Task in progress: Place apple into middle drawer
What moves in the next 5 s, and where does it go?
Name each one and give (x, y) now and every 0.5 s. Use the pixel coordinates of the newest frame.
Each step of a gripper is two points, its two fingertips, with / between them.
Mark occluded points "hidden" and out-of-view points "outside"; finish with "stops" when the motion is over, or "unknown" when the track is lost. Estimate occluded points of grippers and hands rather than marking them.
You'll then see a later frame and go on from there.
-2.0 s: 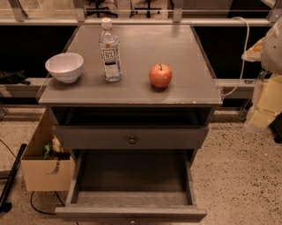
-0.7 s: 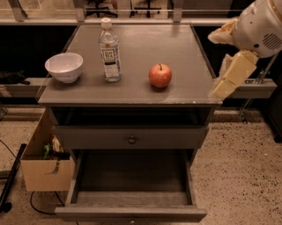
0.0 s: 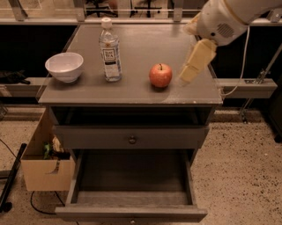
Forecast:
robot gripper with yellow fingers: (181, 83)/(184, 29) (164, 80)/(178, 31) (159, 81)/(176, 35) (158, 83)/(176, 39) (157, 85)/(175, 43) (158, 83)/(174, 42) (164, 84)/(180, 44) (161, 89)/(175, 50) (154, 94)/(166, 57) (149, 96)/(158, 63) (149, 92)/(155, 68)

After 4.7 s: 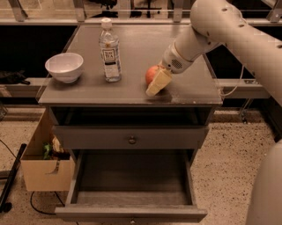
red apple: (156, 77) (155, 77) (154, 78) (154, 78) (163, 80) (172, 83) (181, 104) (189, 130) (183, 145) (173, 159) (162, 173)
robot gripper with yellow fingers: (149, 94)/(156, 66) (149, 91)/(154, 69) (149, 90)/(153, 70) (149, 91)/(153, 70) (157, 93)/(162, 71) (165, 98)/(173, 71) (171, 120)/(181, 91) (176, 145)/(187, 117) (171, 160)/(182, 132) (161, 173)/(172, 147) (151, 187)/(162, 161)

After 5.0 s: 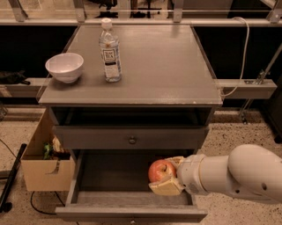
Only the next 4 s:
red apple: (162, 173) (153, 175) (148, 175) (145, 173) (143, 171) stops
robot gripper with yellow fingers: (151, 187)/(162, 161) (143, 188)/(153, 165) (139, 186)/(149, 166) (137, 183)/(147, 164) (134, 181)/(145, 163) (134, 180)/(144, 163) stops

